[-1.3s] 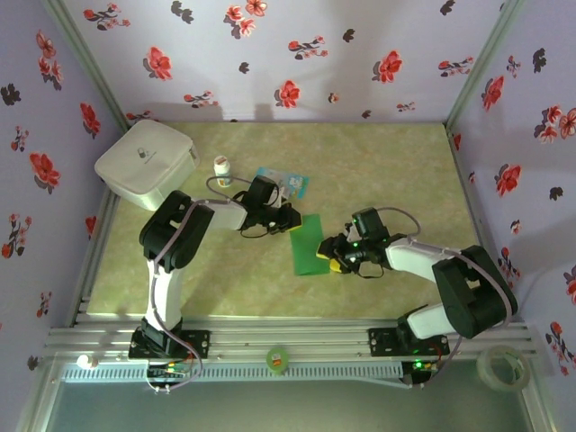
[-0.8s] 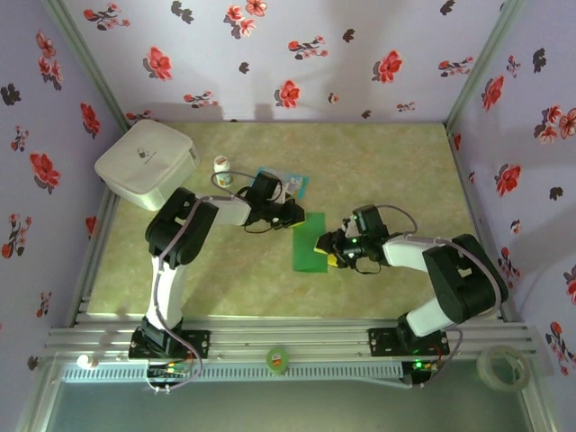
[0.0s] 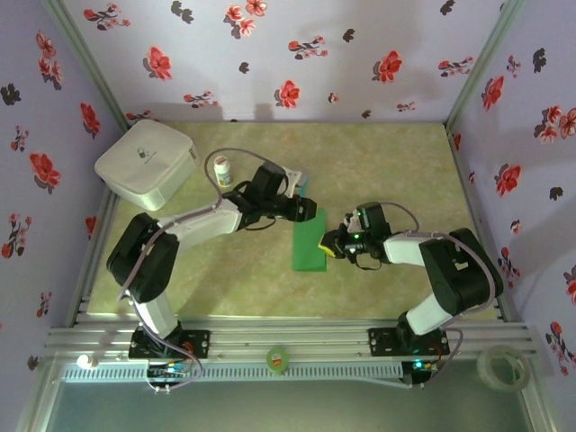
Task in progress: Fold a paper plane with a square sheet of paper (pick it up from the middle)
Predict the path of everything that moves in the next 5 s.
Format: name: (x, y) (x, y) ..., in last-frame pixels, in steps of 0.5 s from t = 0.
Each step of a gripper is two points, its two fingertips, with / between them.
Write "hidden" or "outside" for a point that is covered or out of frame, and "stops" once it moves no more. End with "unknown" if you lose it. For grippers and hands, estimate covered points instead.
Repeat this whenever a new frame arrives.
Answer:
robot's left gripper: (306, 208)/(316, 210) (310, 240)/(322, 250) (312, 247)/(325, 264) (314, 244)/(324, 257) (319, 248)/(320, 250) (321, 249)/(321, 250) (323, 244)/(323, 244) (321, 241)/(322, 241) (317, 240)/(317, 240) (311, 241)/(311, 242) (308, 239)/(309, 239)
robot's right gripper: (319, 245)/(321, 246) (320, 238)/(320, 238) (320, 236)/(320, 237) (320, 236)/(320, 237) (320, 235)/(322, 237) (336, 231)/(342, 239) (340, 244)/(340, 245) (328, 255)/(328, 255) (333, 258)/(333, 258) stops

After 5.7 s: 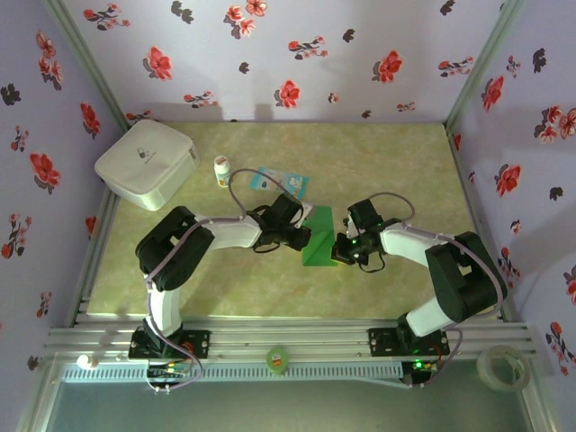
robot's right gripper: (334, 258)/(334, 258) (334, 258)/(334, 258) (334, 258)/(334, 258) (334, 258)/(334, 258) (334, 258)/(334, 258) (329, 241)/(329, 241) (320, 236)/(320, 236) (314, 237)/(314, 237) (317, 242)/(317, 243) (323, 233)/(323, 233) (329, 239)/(329, 239)

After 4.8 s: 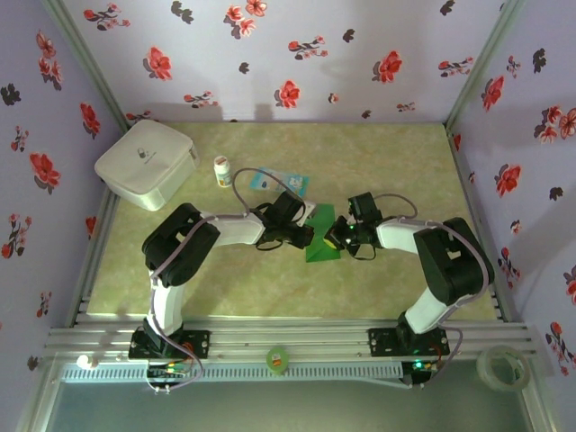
robot's left gripper: (310, 238)/(311, 238) (310, 238)/(311, 238) (311, 238)/(311, 238) (311, 238)/(311, 238) (311, 238)/(311, 238) (310, 237)/(311, 238) (310, 225)/(314, 226) (326, 243)/(326, 243) (323, 250)/(323, 250) (320, 255)/(320, 255) (312, 264)/(312, 264)
robot's right gripper: (327, 240)/(327, 240) (328, 233)/(328, 233) (335, 235)/(335, 235) (342, 226)/(342, 226) (323, 234)/(323, 234) (325, 238)/(325, 238) stops

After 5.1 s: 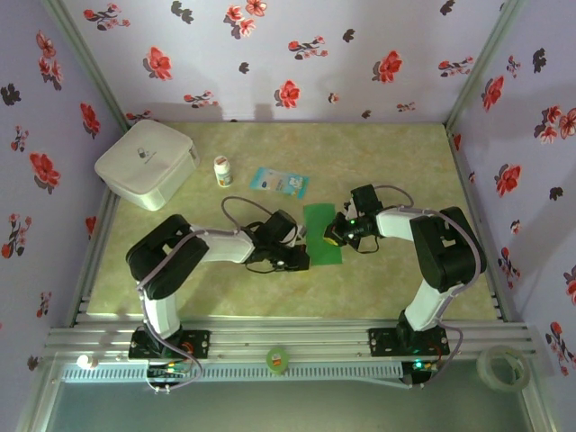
robot's left gripper: (309, 267)/(310, 267) (318, 246)/(318, 246) (319, 253)/(320, 253) (319, 253)/(319, 253) (319, 254)/(319, 254) (318, 254)/(318, 254) (316, 255)/(317, 255) (319, 249)/(319, 249) (324, 251)/(324, 251) (307, 267)/(307, 267) (317, 229)/(317, 229)
robot's right gripper: (326, 238)/(326, 238) (327, 238)/(327, 238) (327, 238)/(327, 238) (324, 242)/(324, 242) (333, 236)/(333, 236) (340, 225)/(340, 225) (332, 238)/(332, 238) (333, 239)/(333, 239) (333, 239)/(333, 239) (333, 239)/(333, 239) (334, 232)/(337, 235)

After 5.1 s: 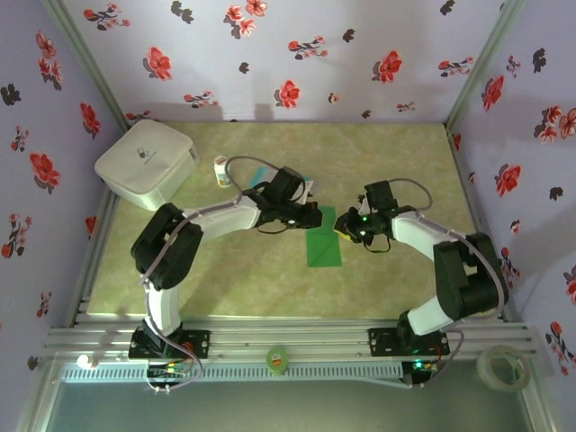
green folded paper: (322, 237) (322, 237) (321, 237) (322, 237) (323, 237) (334, 231) (347, 225) (361, 229) (320, 230) (310, 239) (310, 239)
robot's left gripper: (322, 223)/(322, 223) (316, 240)/(316, 240) (315, 243)/(315, 243) (316, 243)/(316, 243) (316, 243)/(316, 243) (317, 245)/(317, 245) (308, 222)/(311, 223) (253, 220)/(258, 219) (228, 225)/(235, 222) (265, 227)/(272, 224) (285, 235)/(293, 231)
robot's right gripper: (336, 229)/(340, 233) (337, 249)/(342, 253) (332, 255)/(339, 260) (326, 243)/(336, 251) (328, 229)/(336, 237) (332, 232)/(334, 234) (346, 221)/(346, 221) (359, 218)/(359, 218) (298, 232)/(302, 230) (329, 225)/(329, 225) (321, 235)/(321, 235)

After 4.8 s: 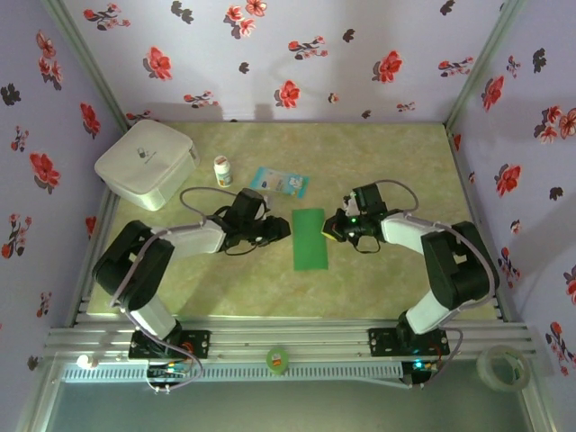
robot's left gripper: (282, 234)/(290, 231) (286, 237)/(295, 233) (291, 242)/(299, 238) (293, 243)/(299, 240) (296, 242)/(297, 242) (295, 240)/(296, 240) (298, 236)/(298, 236) stops
robot's right gripper: (323, 231)/(323, 231) (321, 239)/(321, 239) (321, 239)/(321, 239) (321, 239)/(321, 239) (321, 238)/(321, 239) (319, 228)/(328, 231) (303, 271)/(316, 255) (305, 270)/(316, 254) (304, 258)/(310, 250) (306, 257)/(309, 253) (306, 257)/(307, 257)

